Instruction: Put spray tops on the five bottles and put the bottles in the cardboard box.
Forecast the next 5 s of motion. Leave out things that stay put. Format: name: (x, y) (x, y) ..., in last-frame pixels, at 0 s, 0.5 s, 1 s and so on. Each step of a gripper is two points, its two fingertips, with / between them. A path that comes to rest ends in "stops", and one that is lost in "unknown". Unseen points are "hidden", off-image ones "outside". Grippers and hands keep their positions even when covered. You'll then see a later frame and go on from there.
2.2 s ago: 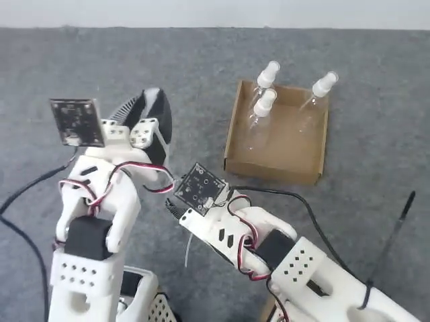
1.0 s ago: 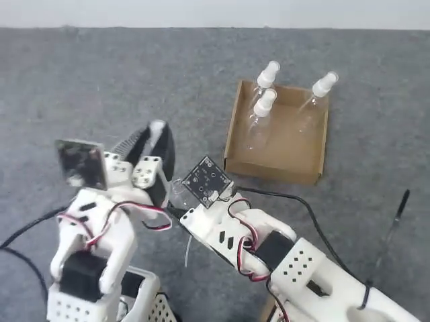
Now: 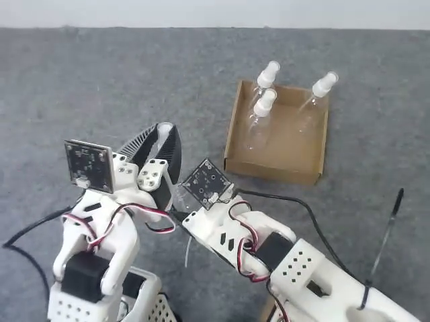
clear plastic bottle: (193, 205) (198, 201) (198, 201) (198, 201) (198, 201) (198, 201) (212, 188) (225, 174) (228, 165) (232, 156) (230, 152)
white spray top: (164, 142) (168, 142) (173, 160) (176, 171) (176, 171) (177, 171) (195, 156) (211, 140) (219, 132) (226, 123) (225, 119)
left gripper: (157, 123)/(175, 125) (159, 124)/(179, 125) (133, 122)/(155, 121) (126, 123)/(148, 121) (143, 128)/(164, 127) (156, 130)/(178, 131) (143, 128)/(166, 130) (145, 132)/(173, 139) (170, 142)/(203, 156) (195, 152)/(232, 174) (195, 152)/(233, 173)
right gripper: (165, 207)/(188, 181) (167, 195)/(188, 169) (168, 193)/(190, 170) (169, 193)/(191, 170) (169, 193)/(191, 170) (169, 193)/(191, 170) (185, 178)/(211, 159) (197, 160)/(227, 145) (198, 148)/(234, 135) (200, 136)/(240, 125) (212, 130)/(249, 119)

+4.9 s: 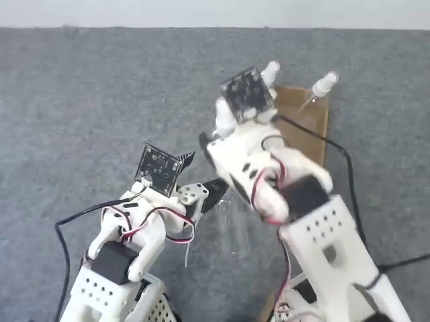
left gripper: (195, 152)/(232, 173) (195, 153)/(234, 174) (189, 151)/(227, 169) stops
right gripper: (202, 133)/(239, 121) (276, 112)/(314, 105) (290, 108)/(328, 107) (299, 111)/(335, 113) (299, 111)/(334, 115) (298, 111)/(333, 114) (298, 110)/(333, 112) (300, 109)/(335, 112) (300, 109)/(336, 112) (300, 109)/(336, 112) (295, 110)/(345, 108)

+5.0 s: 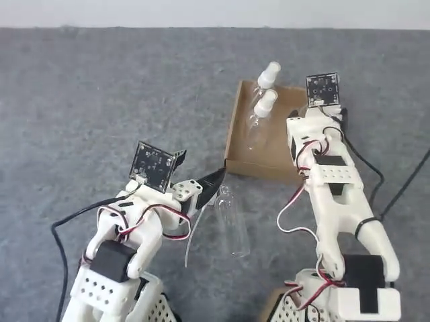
clear plastic bottle: (232, 223) (232, 223) (232, 223) (232, 223) (229, 222) (223, 221) (259, 190) (306, 152) (384, 163) (389, 194) (392, 199)
white spray top: (204, 207) (204, 207) (204, 207) (204, 207) (198, 205) (185, 198) stops
left gripper: (186, 150)/(226, 168) (182, 150)/(220, 164) (145, 154)/(181, 159) (96, 166)/(131, 163) (98, 176)/(131, 174) (98, 176)/(132, 175) (118, 173)/(149, 175) (142, 168)/(171, 176) (178, 176)/(204, 190) (183, 174)/(206, 188) (187, 175)/(208, 188)
right gripper: (295, 110)/(345, 108) (287, 116)/(337, 109) (255, 142)/(301, 128) (213, 196)/(252, 175) (202, 229)/(240, 207) (201, 234)/(234, 213) (242, 207)/(273, 187) (293, 171)/(324, 154) (370, 179)/(402, 173) (374, 204)/(405, 197) (376, 209)/(407, 202)

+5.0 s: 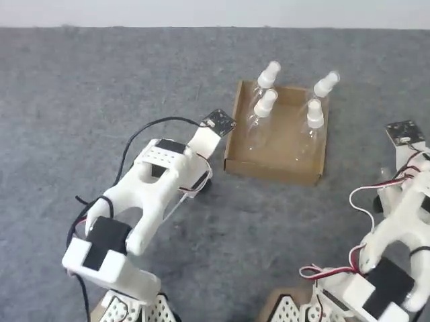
clear plastic bottle: (392, 199) (393, 200) (398, 203) (389, 200) (381, 198) (377, 195) (380, 190) (383, 186) (384, 183) hidden hidden
white spray top: (185, 197) (184, 196) (177, 193) (171, 195) (165, 197) (161, 199) (159, 200) stops
left gripper: (187, 175)/(208, 188) (190, 176)/(206, 187) (188, 175)/(198, 182) (179, 175)/(190, 181) (169, 175)/(181, 179) (162, 175)/(175, 179) (160, 176)/(173, 179) (158, 176)/(171, 179) stops
right gripper: (376, 209)/(407, 202) (376, 210)/(408, 202) (380, 212)/(413, 205) (372, 208)/(404, 202) (364, 205)/(395, 198) (361, 200)/(391, 194) (363, 195)/(394, 191) (366, 190)/(396, 187) (368, 187)/(398, 186) (371, 188)/(399, 187) (375, 185)/(403, 183)

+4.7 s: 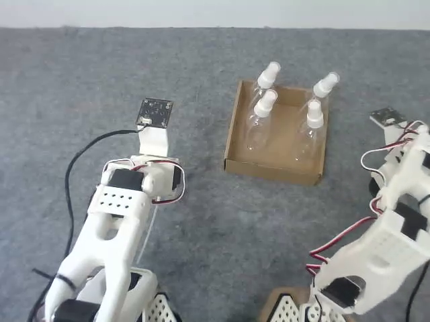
clear plastic bottle: hidden hidden hidden hidden (188, 191) (179, 192) (177, 193) (181, 188) (186, 184) (189, 182) (189, 182)
white spray top: (157, 201) (157, 200) (143, 174) (85, 123) (60, 113) (95, 92) (114, 91) (130, 107) (147, 127) (159, 142) (163, 146)
left gripper: (157, 176)/(169, 179) (157, 176)/(169, 178) (140, 139)/(155, 139) (71, 105)/(95, 99) (40, 84)/(65, 78) (77, 61)/(98, 57) (100, 65)/(118, 61) (117, 84)/(135, 81) (136, 107)/(154, 107) (141, 118)/(163, 119) (131, 113)/(150, 113)
right gripper: (372, 188)/(400, 188) (378, 182)/(406, 180) (318, 160)/(348, 148) (206, 184)/(230, 162) (167, 201)/(189, 176) (153, 200)/(177, 174) (150, 200)/(174, 174) (151, 190)/(170, 163) (155, 185)/(174, 156) (158, 182)/(179, 154) (159, 180)/(181, 154)

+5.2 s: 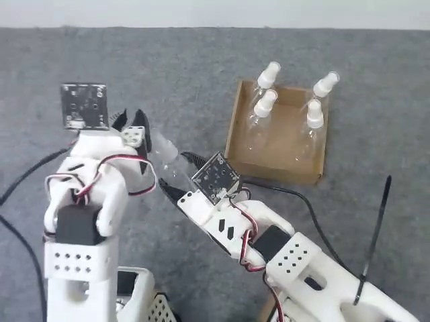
clear plastic bottle: (189, 182) (190, 182) (198, 167) (212, 132) (208, 146) (210, 153) (220, 150) (247, 143) (289, 136) (285, 135) (283, 142)
white spray top: (163, 146) (166, 147) (177, 130) (198, 90) (196, 106) (200, 115) (212, 113) (242, 108) (288, 101) (284, 101) (282, 108)
left gripper: (126, 109)/(140, 109) (139, 110)/(152, 112) (148, 123)/(167, 127) (152, 152)/(185, 160) (163, 153)/(198, 164) (168, 153)/(205, 166) stops
right gripper: (159, 179)/(181, 154) (161, 180)/(182, 154) (169, 163)/(193, 138) (185, 124)/(215, 102) (179, 136)/(213, 117) (181, 142)/(217, 125) (193, 140)/(229, 124) (222, 134)/(259, 121) (265, 121)/(304, 116) (262, 120)/(301, 115) (261, 127)/(299, 122)

